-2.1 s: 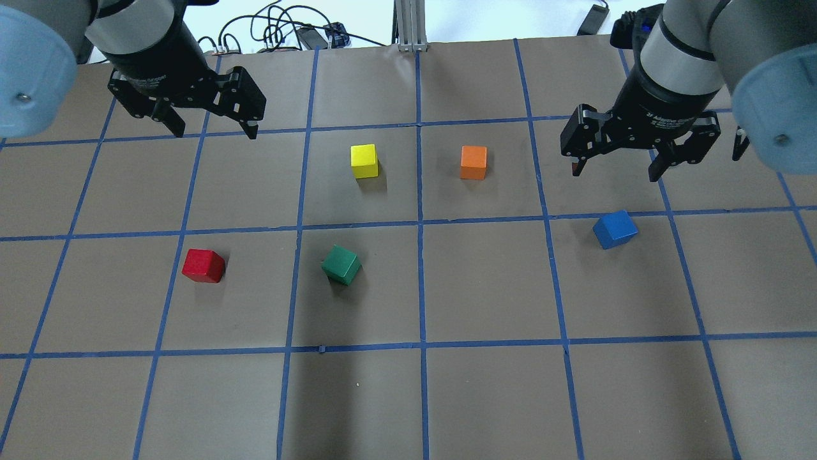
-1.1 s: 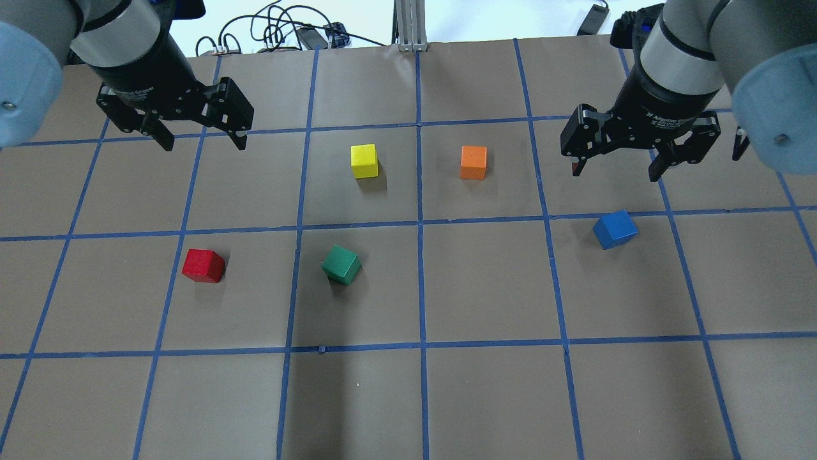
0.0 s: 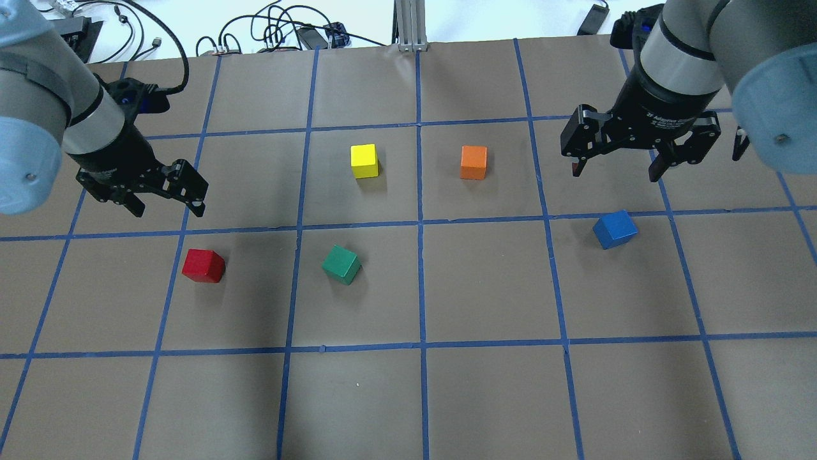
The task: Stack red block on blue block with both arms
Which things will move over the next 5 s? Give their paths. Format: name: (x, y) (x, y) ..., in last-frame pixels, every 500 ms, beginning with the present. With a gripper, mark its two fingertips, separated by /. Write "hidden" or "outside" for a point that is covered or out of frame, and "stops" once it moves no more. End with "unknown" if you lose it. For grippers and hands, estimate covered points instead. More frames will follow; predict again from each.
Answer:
red block: (203, 266) (203, 266) (203, 266) (203, 266) (218, 248) (305, 205) (394, 212) (414, 217) (418, 219) stops
robot's left gripper: (145, 211)/(200, 210) (156, 242)/(202, 247) (175, 251)/(217, 257) (184, 263)/(221, 267) (206, 249)/(230, 251) (293, 203)/(320, 203) (380, 210)/(406, 208) (404, 218)/(430, 217) (390, 190)/(435, 189) (308, 151)/(358, 152) (213, 169)/(273, 172)
robot's right gripper: (577, 171)/(648, 176) (577, 171)/(648, 176) (577, 177)/(647, 182) (577, 183)/(647, 189) (577, 183)/(647, 189) (577, 181)/(647, 187) (581, 177)/(650, 180) (595, 176)/(665, 179) (597, 183)/(665, 183) (559, 162)/(618, 163) (490, 173)/(545, 178)

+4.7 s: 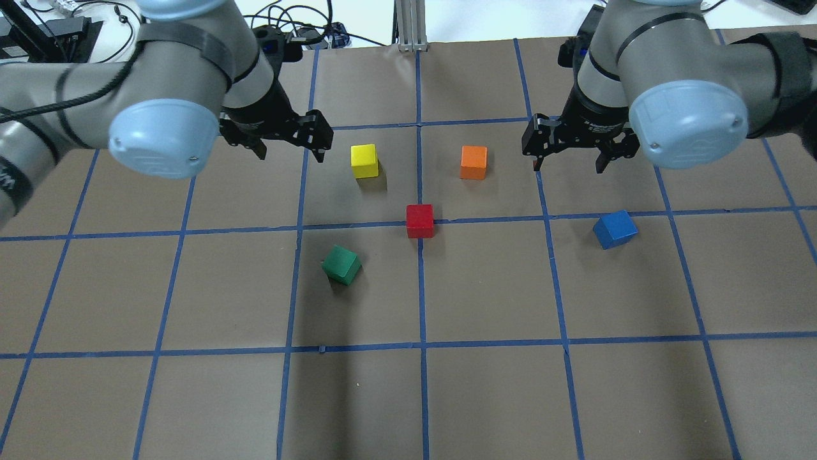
red block: (420, 221) (420, 221) (420, 221) (420, 221) (420, 221) (420, 221) (419, 221) (420, 219) (451, 207) (506, 200) (551, 208)
robot's left gripper: (269, 154)/(321, 156) (194, 170)/(257, 172) (174, 145)/(240, 146) (170, 146)/(238, 144) (170, 152)/(238, 150) (174, 152)/(242, 151) stops
robot's right gripper: (538, 165)/(596, 168) (469, 177)/(522, 183) (428, 195)/(477, 203) (408, 212)/(455, 217) (405, 218)/(450, 222) (402, 223)/(446, 227) (400, 226)/(440, 230) (406, 228)/(433, 230) (438, 212)/(466, 214) (496, 205)/(527, 203) (559, 222)/(588, 215)

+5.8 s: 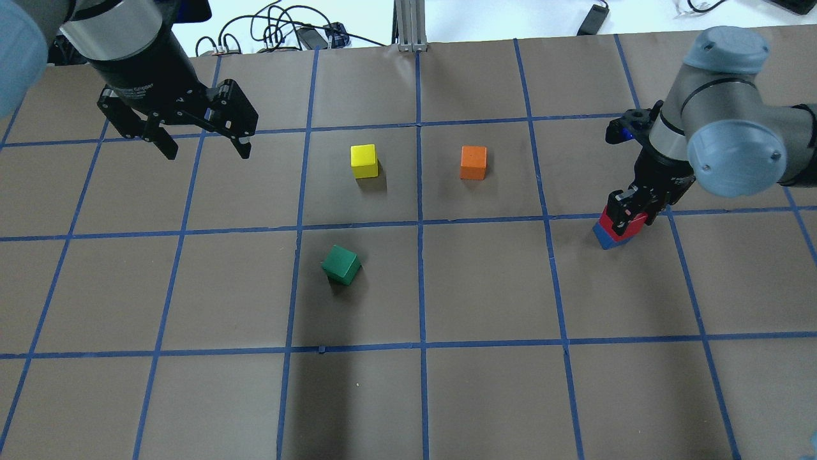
robot's right gripper: (618, 231)/(643, 222) (616, 225)/(639, 214) (617, 224)/(640, 212) (624, 228)/(648, 217) (624, 230)/(647, 219) (620, 232)/(655, 216) (622, 227)/(665, 210) (624, 197)/(675, 184) (606, 176)/(666, 170) (573, 176)/(637, 176) (575, 171)/(640, 172)

